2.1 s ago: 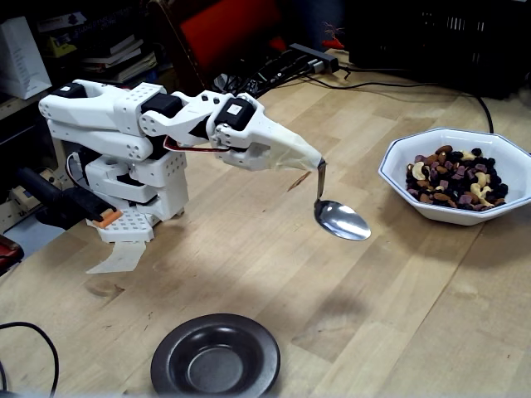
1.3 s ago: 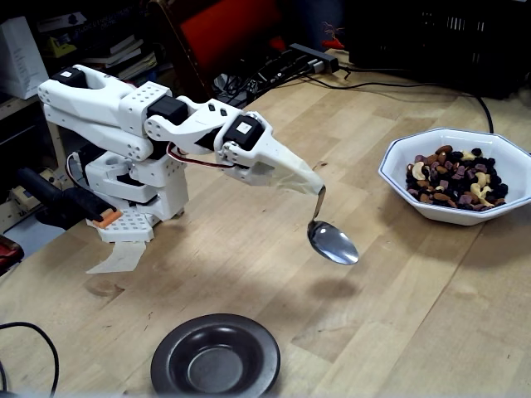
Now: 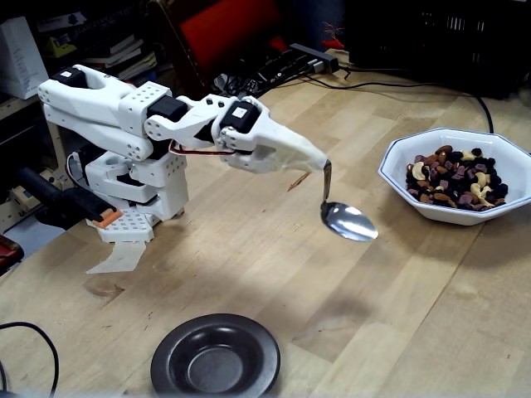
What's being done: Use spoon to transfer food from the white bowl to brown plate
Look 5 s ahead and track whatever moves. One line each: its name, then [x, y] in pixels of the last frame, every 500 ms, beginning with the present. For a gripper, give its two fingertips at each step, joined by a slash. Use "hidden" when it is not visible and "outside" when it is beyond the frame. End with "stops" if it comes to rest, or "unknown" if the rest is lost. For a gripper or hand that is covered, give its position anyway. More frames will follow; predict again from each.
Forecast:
bent metal spoon: [344, 216] [343, 197] [345, 198] [344, 212] [358, 187] [382, 129] [383, 138] [392, 148] [418, 140] [439, 148] [446, 156]
gripper: [323, 164]/[323, 163] [320, 132]/[319, 131] [318, 104]/[318, 102] [331, 147]/[331, 146] [345, 108]/[344, 107] [368, 63]/[368, 62] [377, 78]/[377, 77] [389, 89]/[390, 88] [417, 81]/[417, 80] [443, 95]/[443, 94] [444, 97]/[444, 96]

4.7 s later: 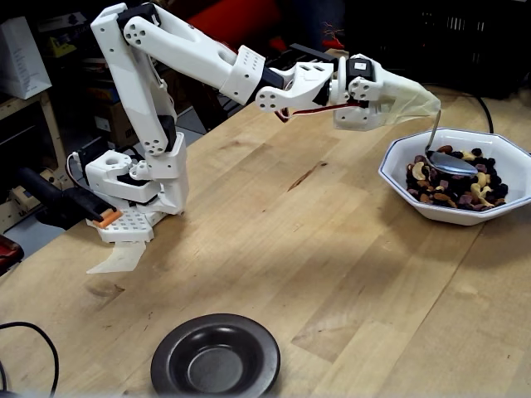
bent metal spoon: [446, 156] [446, 156] [446, 156] [440, 170] [431, 192] [434, 194] [437, 195] [436, 197] [435, 197] [426, 196] [421, 190]
gripper: [444, 97]/[444, 96] [444, 97]/[444, 96] [444, 97]/[444, 96] [430, 118]/[430, 117] [427, 150]/[427, 149] [428, 150]/[429, 149] [427, 150]/[427, 149] [427, 153]/[427, 151] [425, 143]/[425, 142] [403, 157]/[403, 156] [410, 140]/[409, 139]

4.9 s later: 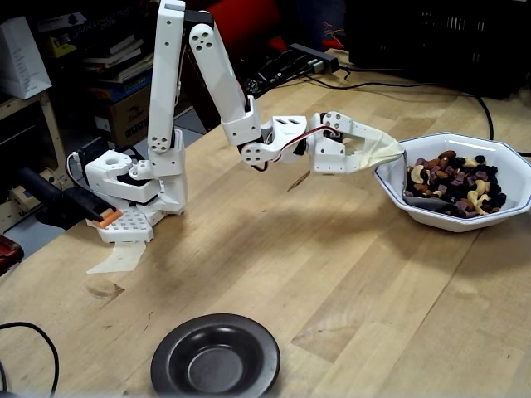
bent metal spoon: [419, 195] [427, 173] [435, 170] [441, 179] [437, 193] [450, 185] [448, 182] [450, 173] [454, 167] [459, 157] [458, 152]
gripper: [407, 144]/[407, 142] [422, 116]/[422, 114] [419, 110]/[419, 109] [427, 125]/[427, 124] [423, 155]/[423, 154] [433, 148]/[433, 147] [432, 145]/[432, 144] [440, 113]/[440, 112] [445, 123]/[444, 121] [451, 90]/[451, 89] [451, 96]/[452, 95]

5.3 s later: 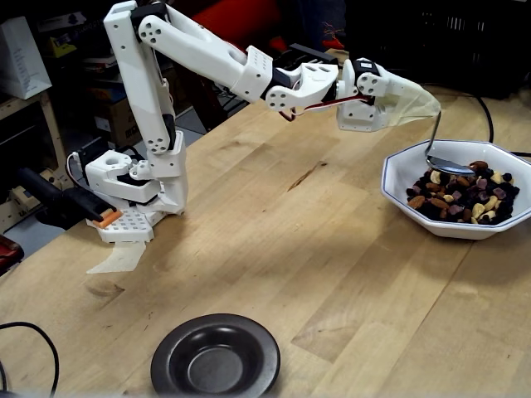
bent metal spoon: [445, 159] [399, 173] [397, 175] [406, 183] [406, 193] [408, 195] [423, 200] [443, 203] [444, 200] [454, 180] [462, 168]
brown almond: [439, 203] [439, 203] [439, 203] [438, 203] [432, 202] [432, 202] [439, 207] [467, 223] [468, 213] [471, 185] [478, 173]
gripper: [445, 99]/[446, 98] [399, 115]/[399, 114] [391, 130]/[392, 129] [400, 143]/[400, 141] [403, 146]/[404, 145] [403, 148]/[404, 147] [425, 144]/[425, 143] [448, 145]/[449, 143] [450, 142]/[450, 141] [443, 120]/[443, 119] [441, 111]/[441, 110]

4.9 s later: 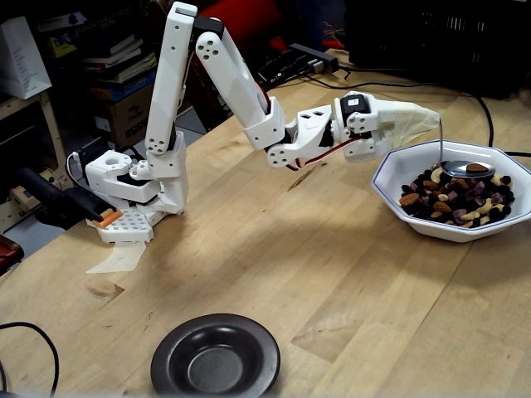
bent metal spoon: [460, 163] [468, 188] [472, 205] [452, 237] [414, 286] [371, 332] [322, 367] [275, 380] [250, 357] [228, 334] [208, 322]
brown almond: [476, 167] [483, 196] [490, 215] [463, 248] [417, 297] [375, 343] [338, 375] hidden hidden [234, 347] [214, 335]
gripper: [440, 108]/[440, 107] [444, 133]/[444, 132] [442, 159]/[441, 158] [428, 158]/[428, 157] [390, 218]/[389, 217] [352, 253]/[351, 252] [303, 286]/[302, 285] [260, 308]/[259, 306] [229, 277]/[228, 276] [215, 255]/[214, 254] [178, 243]/[177, 242]

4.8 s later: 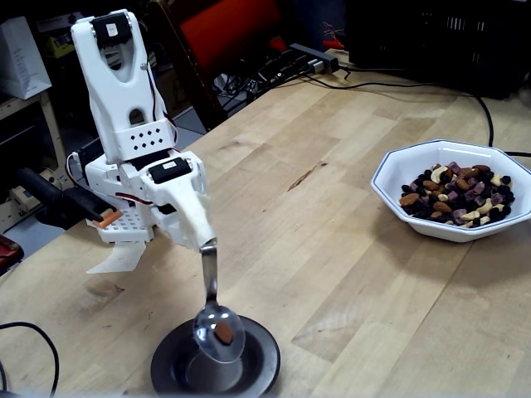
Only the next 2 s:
bent metal spoon: [217, 320] [195, 326] [172, 331] [167, 344] [172, 361]
brown almond: [223, 333] [199, 339] [175, 344] [168, 357] [174, 374]
gripper: [200, 239]/[199, 237] [169, 246]/[168, 244] [167, 247]/[167, 245] [169, 258]/[169, 256] [177, 293]/[177, 292]

